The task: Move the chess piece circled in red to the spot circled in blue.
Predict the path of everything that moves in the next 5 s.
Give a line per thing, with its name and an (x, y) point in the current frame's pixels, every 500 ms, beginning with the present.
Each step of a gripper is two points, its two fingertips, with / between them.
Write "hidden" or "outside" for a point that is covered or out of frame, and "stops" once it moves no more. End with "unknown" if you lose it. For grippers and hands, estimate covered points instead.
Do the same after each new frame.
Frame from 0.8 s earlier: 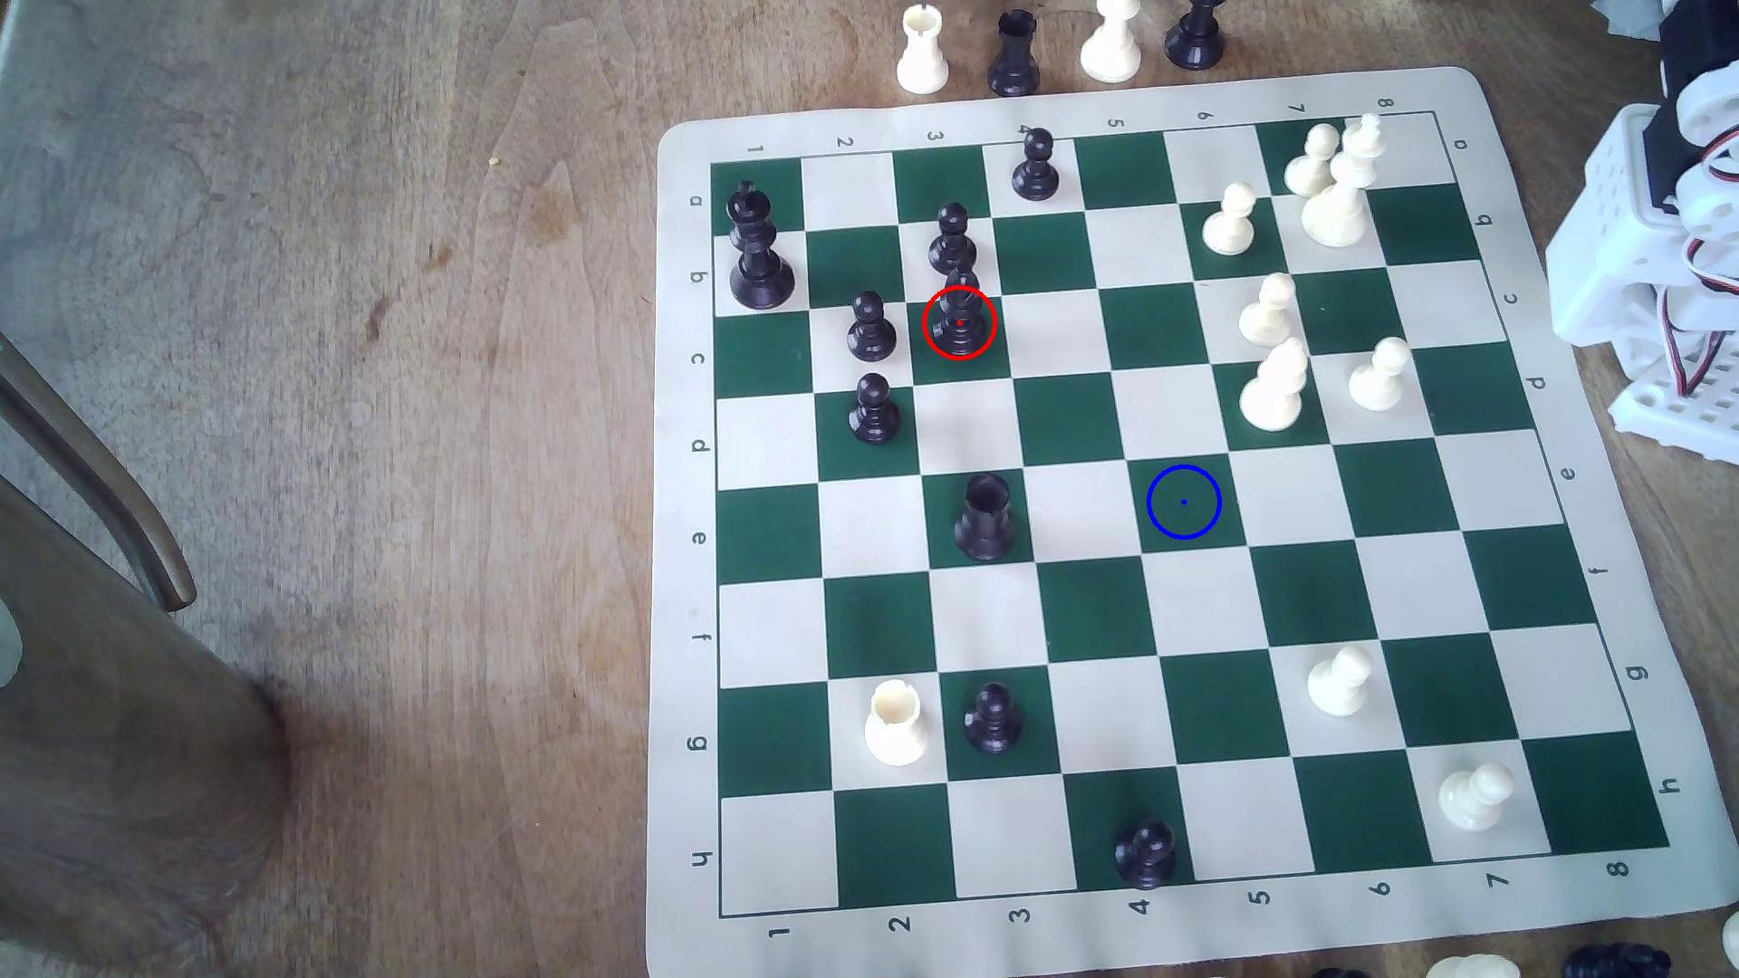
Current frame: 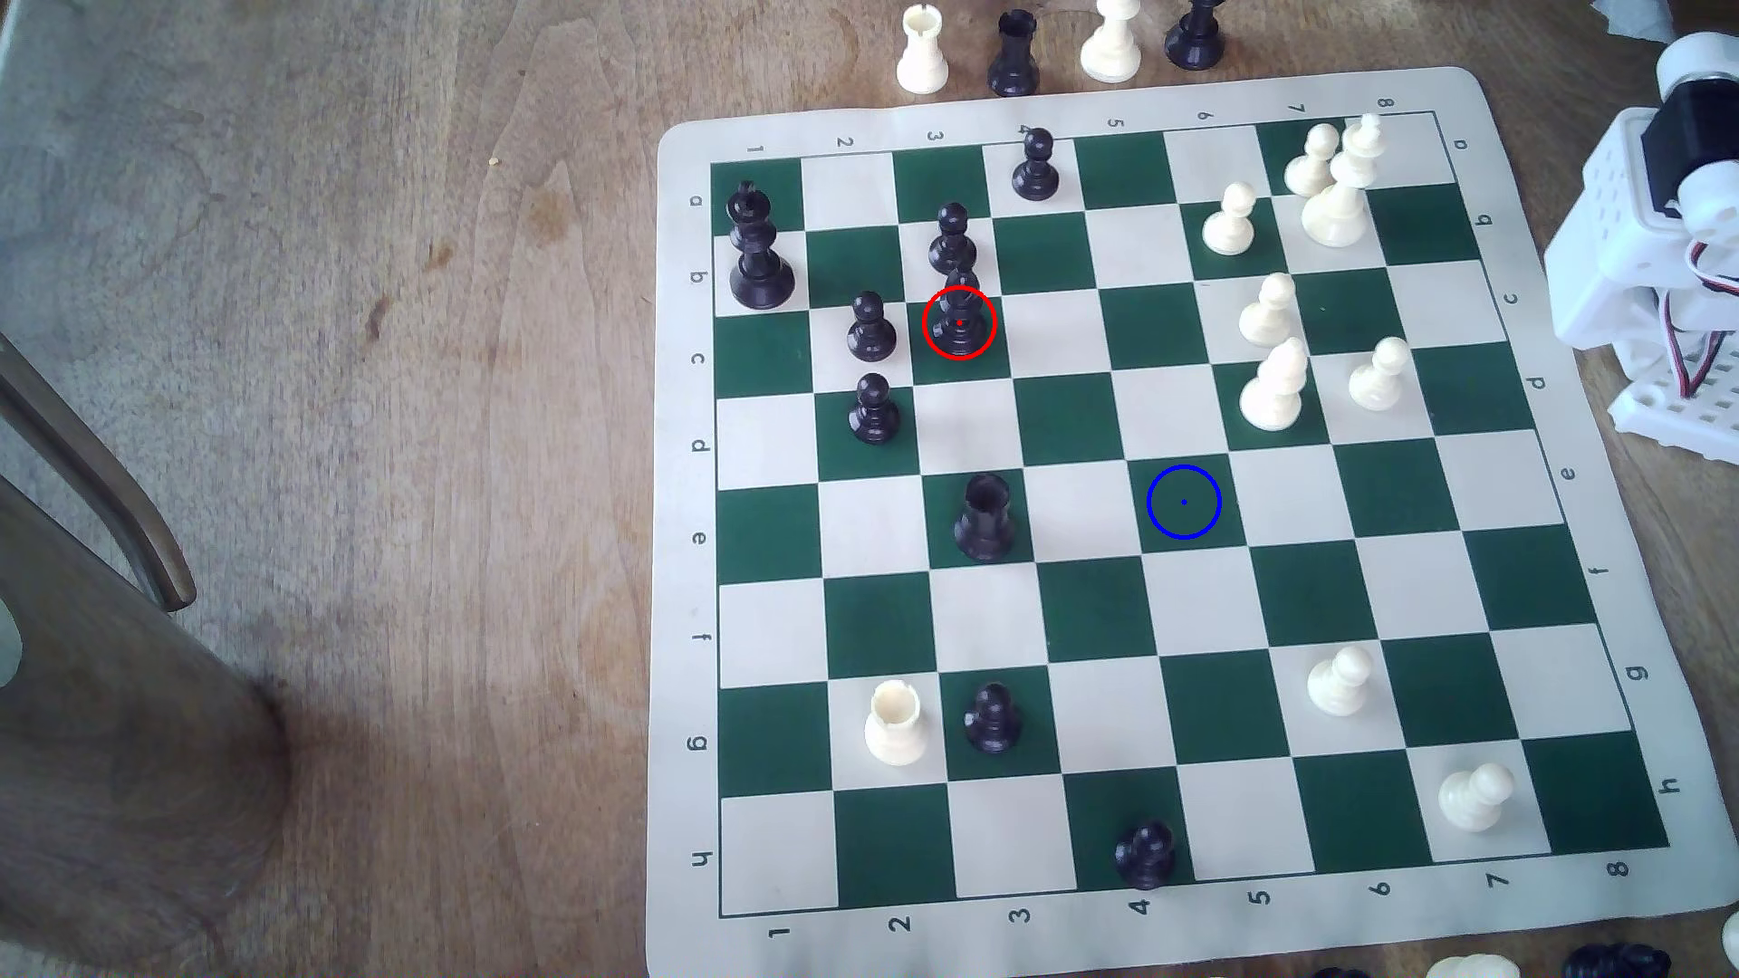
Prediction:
black chess bishop: (959, 312) (959, 312) (959, 312) (959, 312) (959, 312) (959, 312) (959, 312) (960, 311) (961, 303) (1034, 353) (1124, 417)
gripper: outside outside outside (966, 203)/(970, 185) (948, 258)/(961, 206) (938, 283)/(951, 237) (923, 325)/(935, 280) (930, 333)/(938, 303) (940, 334)/(945, 315) (980, 267)/(982, 245) (1157, 434)/(1153, 411)

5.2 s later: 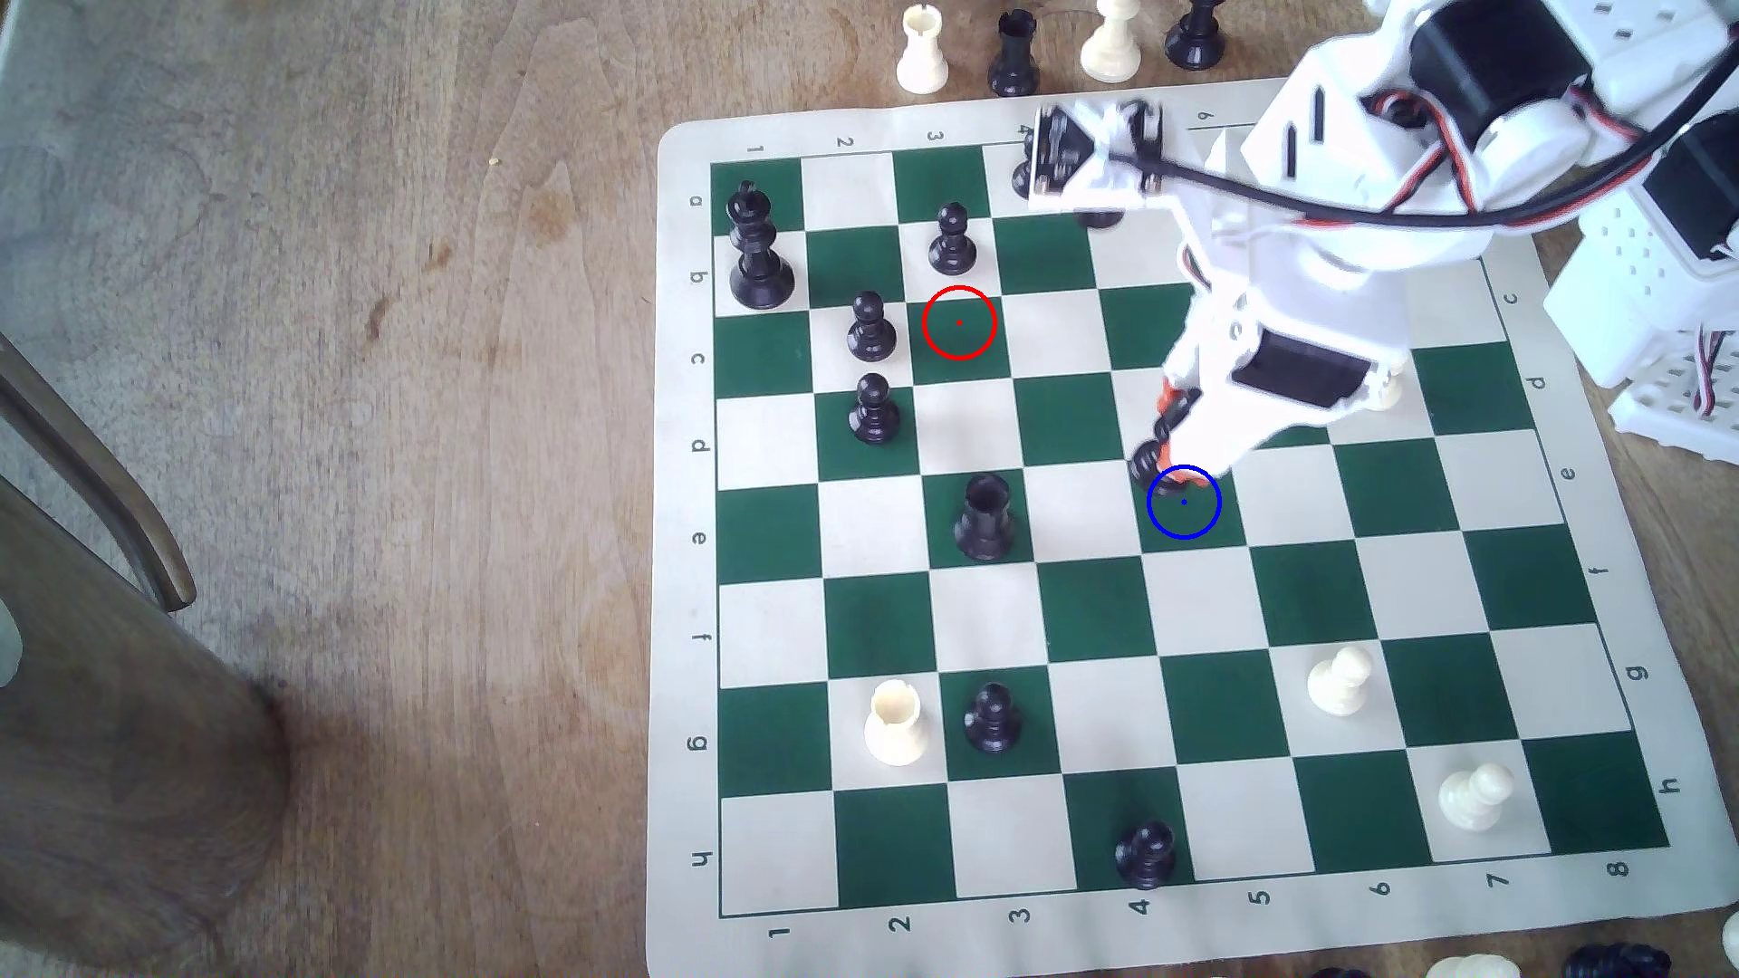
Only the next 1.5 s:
black chess bishop: (1160, 443) (1187, 484) stops
gripper: (1158, 470)/(1153, 447) (1176, 512)/(1172, 489) stops

